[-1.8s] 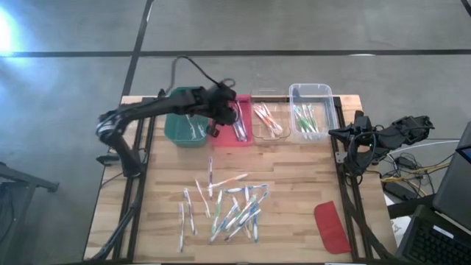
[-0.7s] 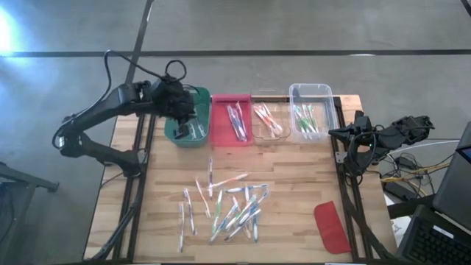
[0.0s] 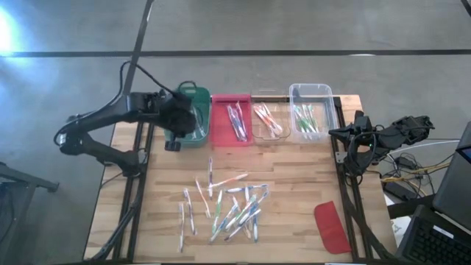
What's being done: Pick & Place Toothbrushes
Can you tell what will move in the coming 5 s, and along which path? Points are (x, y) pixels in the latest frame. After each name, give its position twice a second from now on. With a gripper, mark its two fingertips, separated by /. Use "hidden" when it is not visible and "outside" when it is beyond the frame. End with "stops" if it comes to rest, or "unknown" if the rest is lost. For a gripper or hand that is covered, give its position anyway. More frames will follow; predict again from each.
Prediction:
robot's left gripper: (192, 128)/(192, 132) (193, 157)/(193, 160) (191, 180)/(191, 182) (189, 194)/(189, 194) (203, 195)/(203, 196) (199, 193)/(204, 197) (187, 214)/(193, 219) (183, 225)/(189, 230) (180, 223)/(187, 227) (180, 222)/(186, 226) (179, 218)/(185, 222)

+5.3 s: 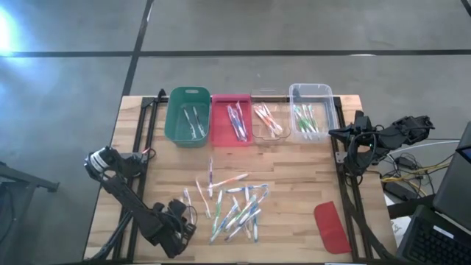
gray wrapped toothbrush: (182, 222) (185, 216) (191, 205) (201, 196) (206, 184) (216, 175) (240, 179) (245, 178) (237, 164) (212, 149) (197, 134)
robot's left gripper: (180, 217)/(183, 219) (182, 213)/(183, 214) (195, 197)/(196, 198) (207, 185)/(208, 186) (213, 173)/(214, 174) (220, 152)/(221, 153) (258, 183)/(258, 184) (256, 175)/(256, 175) (237, 164)/(236, 164) (215, 152)/(214, 153) (203, 137)/(202, 138)

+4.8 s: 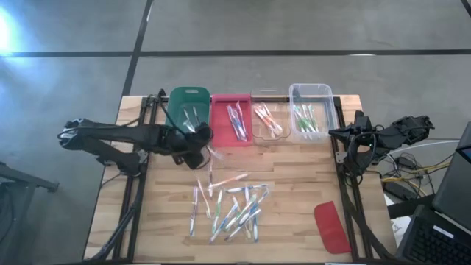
gray wrapped toothbrush: (202, 139) (190, 125) (181, 115) (184, 115) (187, 115) (190, 116) (191, 118) (193, 121) stops
robot's left gripper: (206, 143)/(205, 144) (199, 126)/(198, 127) (186, 113)/(185, 114) (184, 112)/(184, 113) (186, 115)/(185, 116) (190, 118)/(189, 119) (191, 120)/(190, 121) (192, 120)/(189, 121) (195, 116)/(193, 117) (203, 120)/(201, 122) (211, 146)/(210, 149)

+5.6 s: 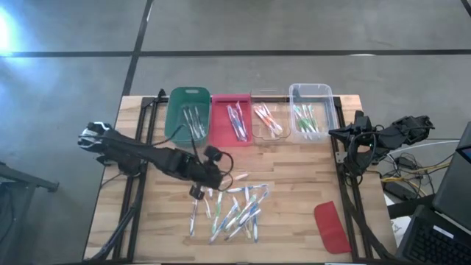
robot's left gripper: (219, 172)/(217, 175) (220, 177)/(216, 182) (225, 186)/(220, 190) (229, 194)/(223, 198) (227, 199)/(221, 203) (223, 203)/(218, 206) (224, 204)/(220, 207) (220, 201)/(215, 204) stops

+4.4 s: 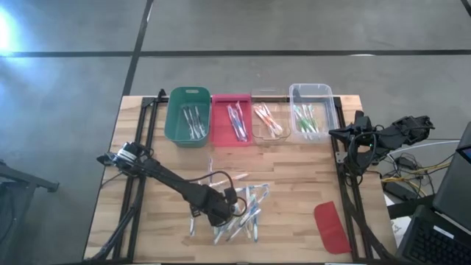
green wrapped toothbrush: (218, 211) (219, 210) (219, 208) (220, 206) (234, 204) (252, 201) (250, 194) (239, 185) (221, 177) (232, 181) (236, 183)
robot's left gripper: (220, 202)/(217, 203) (219, 202)/(218, 203) (224, 203)/(223, 204) (211, 200)/(211, 202) (244, 204)/(244, 206) (264, 200)/(264, 202) (266, 194)/(265, 196) (242, 181)/(241, 184) (228, 177)/(228, 179) (242, 181)/(242, 183) (243, 183)/(243, 185)
robot's right gripper: (328, 133)/(328, 133) (328, 133)/(328, 133) (328, 133)/(328, 133) (328, 133)/(328, 133) (328, 132)/(328, 132) (328, 132)/(328, 132) (314, 136)/(314, 136) (292, 152)/(292, 152) (278, 164)/(278, 164) (266, 178)/(267, 173) (255, 190)/(255, 180)

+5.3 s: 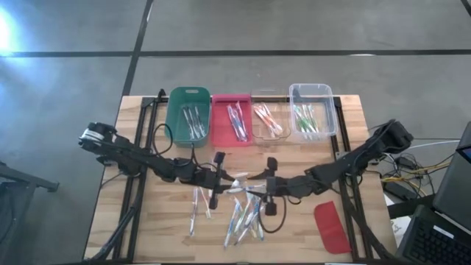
green wrapped toothbrush: (236, 183) (235, 184) (236, 184) (240, 181) (259, 157) (283, 116) (298, 98) (304, 96) (306, 104) (307, 112) (307, 113)
robot's left gripper: (243, 184)/(243, 186) (243, 185)/(243, 187) (243, 185)/(243, 187) (242, 185)/(241, 193) (233, 177)/(231, 189) stops
robot's right gripper: (246, 191)/(247, 180) (237, 188)/(238, 181) (238, 185)/(239, 184) (241, 184)/(241, 183) (267, 153)/(267, 152) (291, 113)/(292, 112) (303, 104)/(304, 104) (312, 103)/(313, 103) (319, 110)/(319, 109) (322, 118)/(322, 118) (319, 119)/(319, 119)

